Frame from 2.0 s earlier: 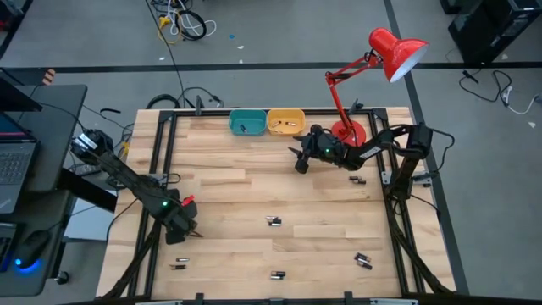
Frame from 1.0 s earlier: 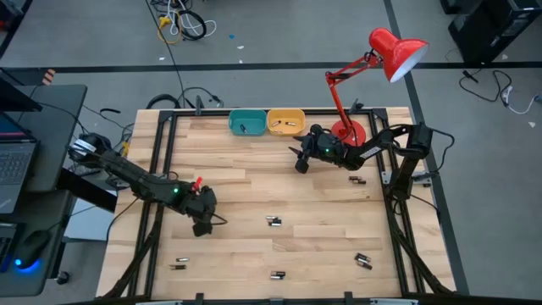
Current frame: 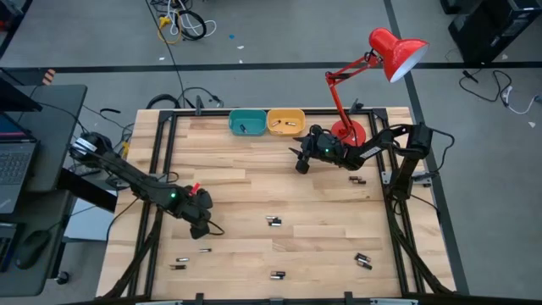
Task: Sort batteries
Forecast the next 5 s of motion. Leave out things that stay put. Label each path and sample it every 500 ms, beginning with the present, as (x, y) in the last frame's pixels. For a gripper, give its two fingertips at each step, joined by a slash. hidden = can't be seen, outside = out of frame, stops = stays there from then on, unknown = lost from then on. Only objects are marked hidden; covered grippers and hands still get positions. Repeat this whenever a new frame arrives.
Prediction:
robot's left gripper: (201, 210)/(205, 222) (204, 212)/(206, 215) (212, 204)/(214, 206) (228, 161)/(230, 163) (232, 124)/(234, 126) (242, 111)/(246, 115) (240, 111)/(246, 117) (247, 148)/(251, 157) (257, 176)/(260, 185) (229, 213)/(234, 222) (217, 221)/(223, 228)
robot's right gripper: (289, 148)/(293, 140) (289, 148)/(293, 140) (289, 148)/(293, 140) (288, 147)/(292, 138) (283, 149)/(286, 140) (281, 154)/(283, 145) (281, 156)/(283, 147) (281, 190)/(279, 181) (282, 205)/(280, 195) (283, 213)/(281, 203) (283, 214)/(282, 205)

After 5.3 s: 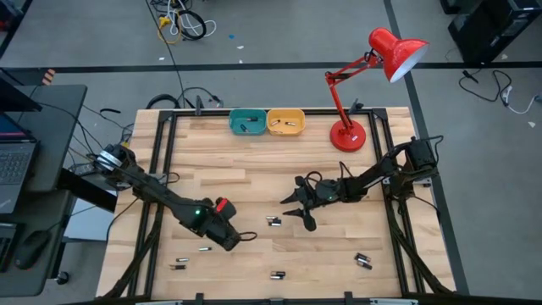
robot's left gripper: (225, 221)/(231, 229) (210, 247)/(214, 256) (190, 257)/(193, 267) (185, 254)/(190, 263) (182, 254)/(186, 264) (184, 251)/(186, 255) (190, 246)/(191, 248) (208, 221)/(210, 223) (237, 190)/(238, 192) (266, 132)/(268, 133) (281, 115)/(282, 117)

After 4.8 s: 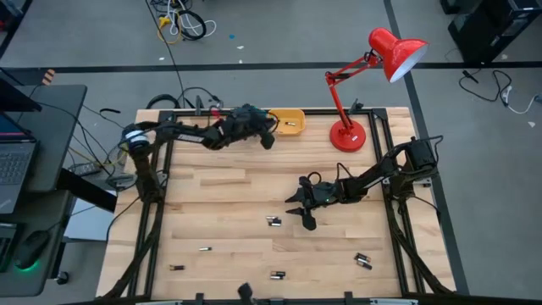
robot's left gripper: (275, 120)/(276, 121) (281, 113)/(283, 116) (277, 116)/(282, 122) (258, 154)/(259, 163) (235, 217)/(235, 227) (214, 241)/(215, 251) (205, 249)/(207, 258) (203, 246)/(205, 255) (175, 220)/(183, 226) (170, 224)/(175, 233) (163, 218)/(170, 232)

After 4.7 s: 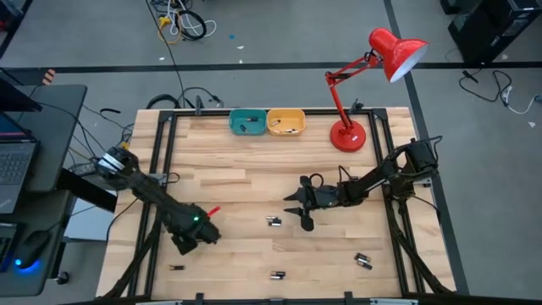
robot's left gripper: (166, 227)/(171, 237) (163, 217)/(170, 230) (165, 219)/(170, 233) (162, 223)/(166, 236) (166, 229)/(169, 235) (174, 229)/(175, 230) (188, 222)/(188, 224) (228, 201)/(229, 203) (265, 162)/(265, 164) (275, 116)/(276, 118) (278, 115)/(279, 117)
robot's right gripper: (284, 210)/(284, 201) (283, 210)/(283, 201) (284, 212)/(284, 203) (284, 212)/(284, 203) (284, 213)/(284, 204) (284, 213)/(284, 204) (284, 213)/(284, 204) (284, 213)/(284, 204) (288, 213)/(288, 204) (287, 203)/(288, 194) (287, 195)/(288, 187)

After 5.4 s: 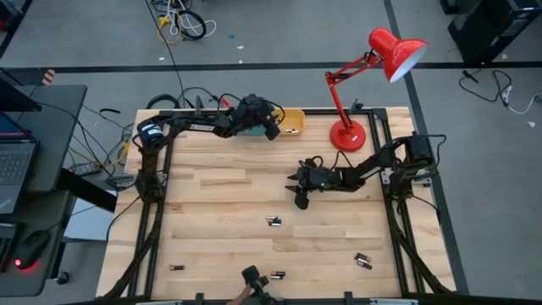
black and copper battery: hidden hidden hidden (359, 182) (359, 183) (360, 190) (362, 196) (363, 203) (363, 216) (363, 228) (364, 238)
robot's left gripper: (275, 109)/(279, 116) (282, 121)/(285, 130) (265, 153)/(268, 162) (266, 162)/(268, 172) (266, 164)/(268, 173) (266, 167)/(268, 176) (265, 166)/(267, 175) (261, 162)/(265, 171) (250, 150)/(255, 157) (244, 151)/(248, 157) (243, 153)/(246, 158)
robot's right gripper: (285, 187)/(287, 179) (287, 189)/(289, 182) (310, 188)/(312, 180) (342, 184)/(345, 177) (348, 178)/(352, 171) (353, 182)/(359, 176) (353, 180)/(354, 179) (327, 171)/(328, 170) (272, 143)/(273, 141) (251, 123)/(253, 120) (259, 124)/(262, 118)

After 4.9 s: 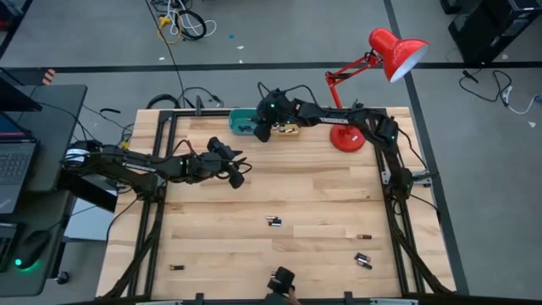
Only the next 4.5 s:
black and copper battery: (364, 236) (365, 246) (365, 250) hidden hidden hidden hidden hidden (302, 186) (289, 172)
robot's left gripper: (243, 152)/(247, 158) (244, 156)/(247, 162) (249, 162)/(252, 168) (258, 166)/(260, 172) (262, 171)/(264, 177) (261, 172)/(263, 178) (259, 173)/(261, 179) (260, 173)/(262, 179) (264, 171)/(266, 178) (267, 165)/(270, 175)
robot's right gripper: (256, 122)/(259, 115) (287, 158)/(288, 151) (322, 202)/(322, 196) (353, 241)/(353, 235) (366, 248)/(367, 241) (366, 249)/(366, 242) (364, 244)/(364, 240) (348, 234)/(349, 233) (306, 192)/(307, 190) (285, 170)/(286, 168)

